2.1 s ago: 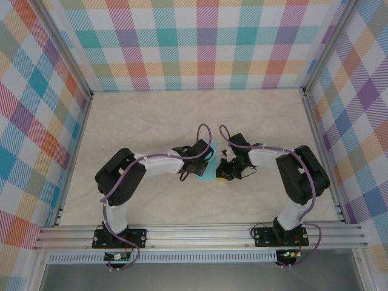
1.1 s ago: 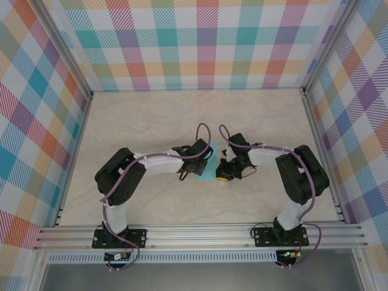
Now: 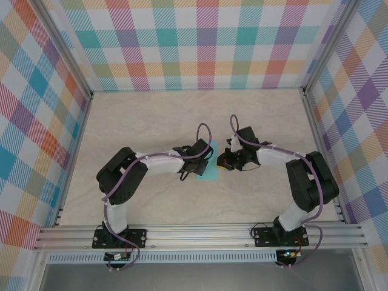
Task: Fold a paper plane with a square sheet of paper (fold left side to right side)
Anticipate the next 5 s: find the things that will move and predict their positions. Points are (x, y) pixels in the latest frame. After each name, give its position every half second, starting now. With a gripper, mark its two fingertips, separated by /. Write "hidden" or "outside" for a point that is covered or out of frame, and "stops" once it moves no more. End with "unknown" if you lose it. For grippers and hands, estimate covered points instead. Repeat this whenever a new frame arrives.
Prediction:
robot's left gripper: (197, 164)/(197, 164) (197, 164)/(197, 164) (197, 164)/(197, 164) (197, 164)/(197, 164) (197, 155)/(200, 157) (205, 170)/(208, 171) (202, 171)/(204, 172) (200, 172)/(202, 173) stops
robot's right gripper: (216, 166)/(216, 166) (208, 159)/(208, 159) (206, 160)/(207, 160) (208, 163)/(208, 163) (208, 163)/(208, 163) (208, 163)/(208, 163) (208, 163)/(208, 163) (208, 163)/(208, 163) (209, 162)/(209, 162) (203, 166)/(203, 166) (205, 169)/(205, 169)

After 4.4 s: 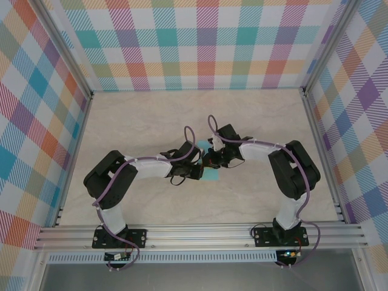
robot's left gripper: (200, 173)/(200, 173) (200, 173)/(200, 173) (200, 173)/(200, 173) (200, 172)/(200, 172) (200, 172)/(200, 172) (199, 173)/(199, 173) (203, 173)/(203, 173) (202, 176)/(202, 176) (198, 175)/(198, 175) (191, 179)/(191, 179) (200, 172)/(200, 172)
robot's right gripper: (203, 166)/(203, 166) (204, 169)/(204, 169) (210, 166)/(210, 166) (221, 157)/(221, 157) (212, 164)/(212, 164) stops

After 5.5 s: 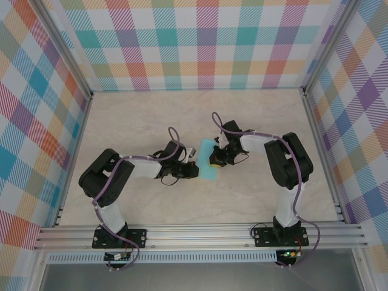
light blue paper sheet: (208, 159) (208, 159) (207, 158) (207, 158) (207, 158) (207, 147) (205, 125) (189, 129) (189, 132) (186, 140) (184, 149)
robot's left gripper: (198, 173)/(198, 173) (192, 176)/(192, 176) (186, 168)/(192, 167) (191, 166)/(197, 164) (188, 163)/(195, 162) (173, 159)/(184, 157) (169, 146)/(178, 145) (183, 143)/(185, 146) (182, 147)/(183, 147) (182, 151)/(182, 151) (177, 160)/(177, 160)
robot's right gripper: (210, 165)/(210, 165) (210, 165)/(210, 165) (208, 151)/(216, 153) (211, 166)/(223, 169) (202, 157)/(210, 160) (203, 153)/(204, 153) (208, 129)/(208, 129) (192, 137)/(192, 137) (192, 138)/(192, 136) (216, 135)/(237, 130) (255, 139)/(283, 139)

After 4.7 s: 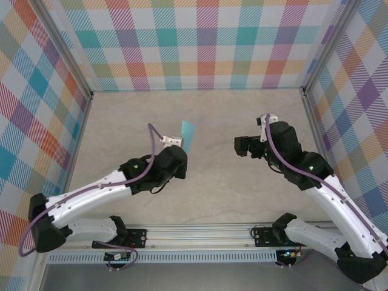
light blue paper sheet: (186, 142) (183, 154) (188, 161) (196, 169) stops
robot's left gripper: (181, 159)/(181, 159) (181, 165)/(181, 165) (194, 176)/(198, 177) (198, 168)/(212, 173) (163, 164)/(181, 158) (177, 169)/(191, 161) (183, 171)/(194, 163) (188, 169)/(191, 166) (190, 168)/(190, 168) stops
robot's right gripper: (238, 139)/(263, 135) (262, 140)/(290, 141) (269, 143)/(298, 145) (269, 145)/(298, 145) (218, 153)/(236, 150) (200, 150)/(211, 154) (195, 147)/(205, 152) (197, 149)/(208, 153) (203, 185)/(215, 176) (196, 197)/(206, 181) (190, 189)/(196, 177)

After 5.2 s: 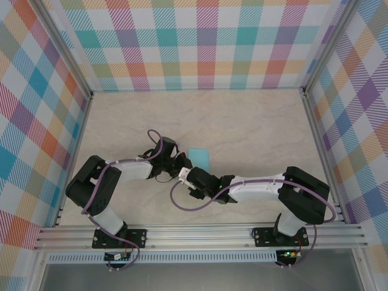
robot's left gripper: (193, 167)/(193, 167) (183, 169)/(189, 165) (188, 157)/(192, 155) (202, 157)/(204, 156) (203, 157)/(204, 156) (203, 157)/(204, 157) (203, 157)/(204, 157) (203, 157)/(204, 157) (203, 157)/(204, 157) (203, 157)/(204, 157) (199, 148)/(201, 148)
robot's right gripper: (191, 184)/(193, 180) (192, 184)/(192, 184) (194, 184)/(194, 184) (195, 184)/(195, 184) (203, 179)/(203, 179) (208, 175)/(208, 175) stops

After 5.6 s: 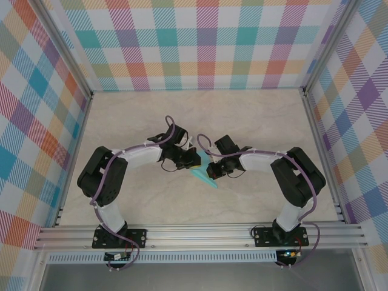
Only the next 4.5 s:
robot's left gripper: (200, 165)/(201, 165) (202, 171)/(202, 171) (200, 173)/(200, 173) (201, 173)/(201, 173) (201, 173)/(201, 173) (201, 173)/(201, 173) (201, 173)/(201, 173) (201, 173)/(201, 173) (200, 173)/(200, 173) (197, 173)/(197, 173)
robot's right gripper: (209, 175)/(209, 175) (209, 175)/(209, 175) (209, 174)/(209, 174) (209, 166)/(215, 164) (205, 181)/(208, 181) (207, 184)/(209, 184) (208, 186)/(210, 186) (215, 192)/(217, 192) (210, 182)/(210, 182) (213, 186)/(213, 186)

